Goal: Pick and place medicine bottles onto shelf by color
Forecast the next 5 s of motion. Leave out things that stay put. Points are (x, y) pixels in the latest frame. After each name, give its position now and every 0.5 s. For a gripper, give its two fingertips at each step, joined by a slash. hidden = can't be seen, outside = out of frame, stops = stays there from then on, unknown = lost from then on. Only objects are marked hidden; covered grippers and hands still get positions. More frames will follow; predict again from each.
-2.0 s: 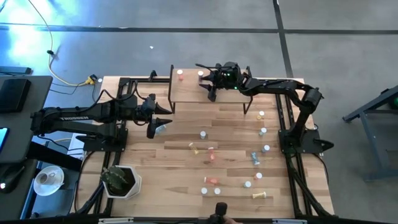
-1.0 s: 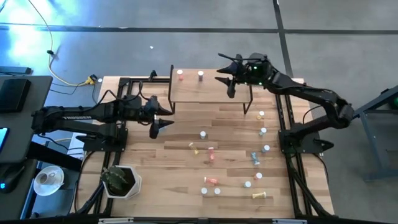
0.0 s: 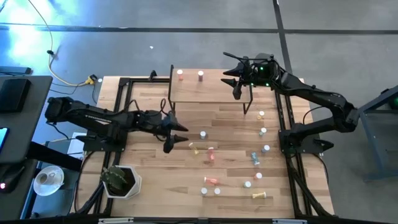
robot's left gripper: (189, 132)/(188, 140) (193, 143)/(190, 153) (194, 152)/(190, 164) (199, 161)/(195, 172) (203, 171)/(198, 181) (205, 177)/(200, 187) (203, 182)/(198, 191) (205, 184)/(200, 194) (206, 188)/(201, 197) (208, 190)/(203, 199) (208, 191)/(204, 199)
robot's right gripper: (221, 79)/(223, 74) (221, 80)/(223, 74) (221, 79)/(223, 74) (218, 90)/(219, 85) (216, 95)/(217, 90) stops

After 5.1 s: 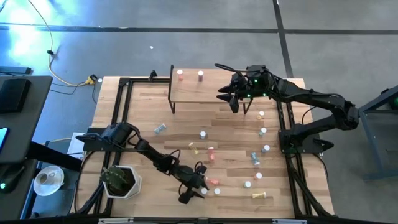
green bottle with white cap: (204, 192) (205, 191) (206, 181) (208, 166) (208, 144) (205, 132) stops
robot's left gripper: (208, 192)/(204, 199) (207, 192)/(205, 196) (209, 183)/(207, 187) (213, 166)/(211, 170) (212, 137)/(212, 142) (207, 131)/(207, 135) (207, 131)/(207, 135) (207, 130)/(208, 134) (210, 128)/(210, 132) stops
robot's right gripper: (217, 96)/(218, 91) (217, 96)/(218, 92) (221, 97)/(222, 92) (222, 97)/(224, 92) (223, 102)/(224, 94) (217, 127)/(214, 118) (208, 131)/(207, 122) (207, 133)/(206, 124) stops

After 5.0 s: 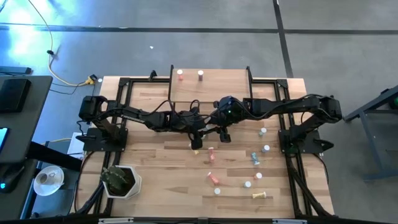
green bottle with white cap: (206, 130) (207, 130) (209, 126) (213, 114) (218, 86) (226, 62) (226, 61) (220, 69) (220, 69) (219, 75) (220, 76)
robot's left gripper: (211, 128)/(211, 132) (211, 126)/(212, 133) (208, 123)/(210, 131) (202, 119)/(203, 128) (190, 105)/(192, 114) (182, 86)/(185, 95) stops
robot's right gripper: (207, 131)/(206, 126) (207, 131)/(206, 126) (208, 129)/(207, 124) (213, 118)/(212, 112) (215, 87)/(216, 82) (226, 60)/(228, 55) (223, 62)/(226, 59) (216, 73)/(218, 69) (218, 70)/(220, 66) (217, 76)/(219, 73) (218, 77)/(219, 73)

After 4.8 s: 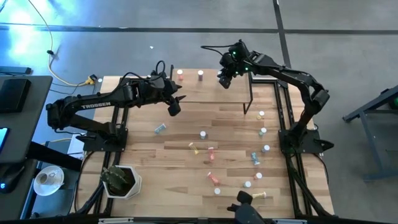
robot's left gripper: (182, 87)/(185, 96) (182, 87)/(185, 96) (182, 87)/(185, 96) (181, 87)/(185, 96) (181, 87)/(185, 96) (180, 89)/(184, 97) (181, 91)/(185, 99) (184, 99)/(187, 107) (186, 108)/(187, 118) (186, 109)/(188, 118) (183, 112)/(185, 121)
robot's right gripper: (218, 77)/(219, 73) (218, 78)/(220, 73) (217, 77)/(220, 72) (219, 74)/(222, 68) (225, 81)/(228, 75) (235, 108)/(238, 102) (248, 130)/(250, 124) (247, 136)/(249, 130) (240, 143)/(242, 137) (230, 156)/(230, 150) (222, 164)/(221, 156)

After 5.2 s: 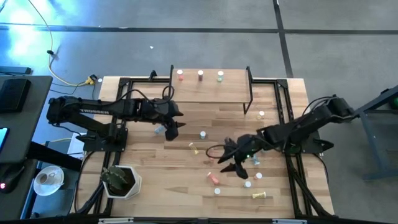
yellow bottle with white cap: (217, 192) (217, 192) (217, 192) (217, 192) (217, 192) (217, 192) (217, 191) (212, 168) (224, 115) (242, 76) (250, 63)
robot's left gripper: (183, 116)/(185, 124) (184, 126)/(185, 135) (184, 128)/(185, 137) (184, 128)/(185, 137) (184, 128)/(185, 137) (184, 128)/(185, 137) (184, 128)/(185, 137) (184, 128)/(185, 137) (185, 126)/(185, 136) (184, 117)/(186, 127) (184, 117)/(186, 126)
robot's right gripper: (221, 173)/(218, 165) (221, 188)/(216, 177) (220, 194)/(215, 183) (219, 197)/(214, 187) (219, 198)/(214, 189) (218, 196)/(215, 191) (217, 195)/(215, 190) (211, 170)/(210, 164) (222, 116)/(224, 110) (241, 74)/(245, 70) (248, 64)/(251, 60)

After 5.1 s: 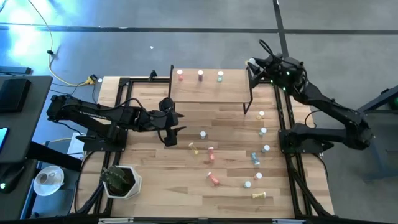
yellow bottle with white cap: (251, 62) (244, 66) (241, 72) (239, 76) stops
robot's left gripper: (184, 117)/(186, 126) (184, 116)/(186, 126) (184, 116)/(186, 126) (184, 116)/(186, 126) (184, 116)/(186, 126) (184, 116)/(186, 126) (184, 116)/(185, 126) (181, 118)/(183, 128) (180, 123)/(182, 132) (185, 126)/(187, 135) (188, 136)/(190, 144)
robot's right gripper: (248, 62)/(251, 59) (241, 67)/(244, 64) (236, 74)/(239, 72) (237, 77)/(240, 74) (237, 78)/(241, 74) (237, 76)/(242, 72) (239, 72)/(245, 67) (237, 86)/(241, 80) (230, 100)/(233, 93) (229, 103)/(231, 95) (230, 109)/(233, 101)

